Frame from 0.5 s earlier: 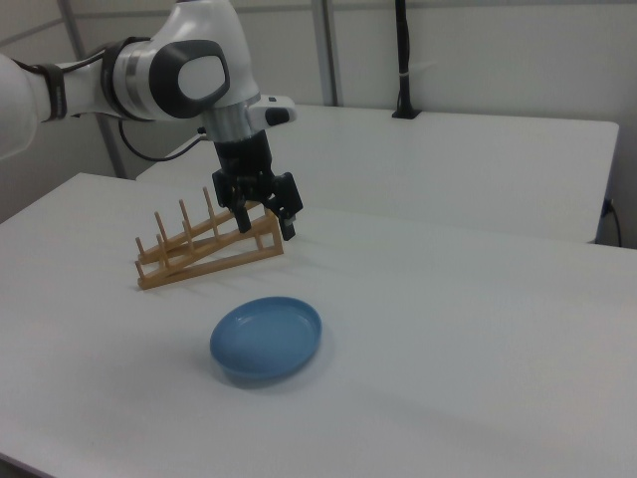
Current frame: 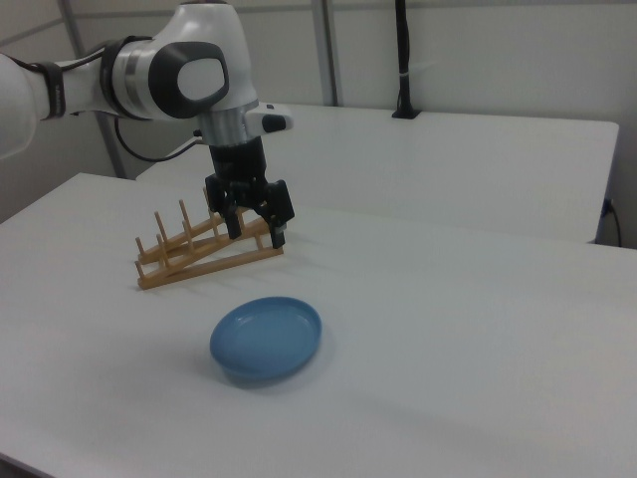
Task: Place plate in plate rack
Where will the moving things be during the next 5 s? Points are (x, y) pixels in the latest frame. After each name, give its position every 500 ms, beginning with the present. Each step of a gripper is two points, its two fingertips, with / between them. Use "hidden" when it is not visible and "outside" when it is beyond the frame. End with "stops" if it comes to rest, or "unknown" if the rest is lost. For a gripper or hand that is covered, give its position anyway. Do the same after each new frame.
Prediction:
blue plate: (266, 339) (266, 339) (266, 339) (266, 339) (265, 339) (265, 339) (263, 340) (265, 306) (277, 222) (254, 180) (235, 148)
gripper: (277, 245)/(237, 237) (277, 243)/(237, 235) (290, 188)/(249, 186) (287, 220)/(249, 215) (336, 301)/(287, 293) (324, 349)/(294, 345) (311, 346)/(308, 346) (318, 313)/(316, 313) (321, 201)/(318, 201) (288, 140)/(286, 141) (246, 126)/(245, 127)

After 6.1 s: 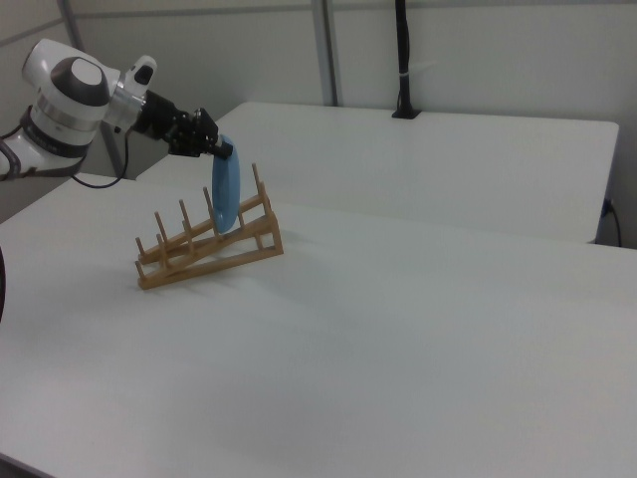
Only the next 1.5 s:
gripper: (228, 151)/(225, 154) (226, 149)/(206, 165) (212, 172)/(180, 169) (231, 215)/(198, 206)

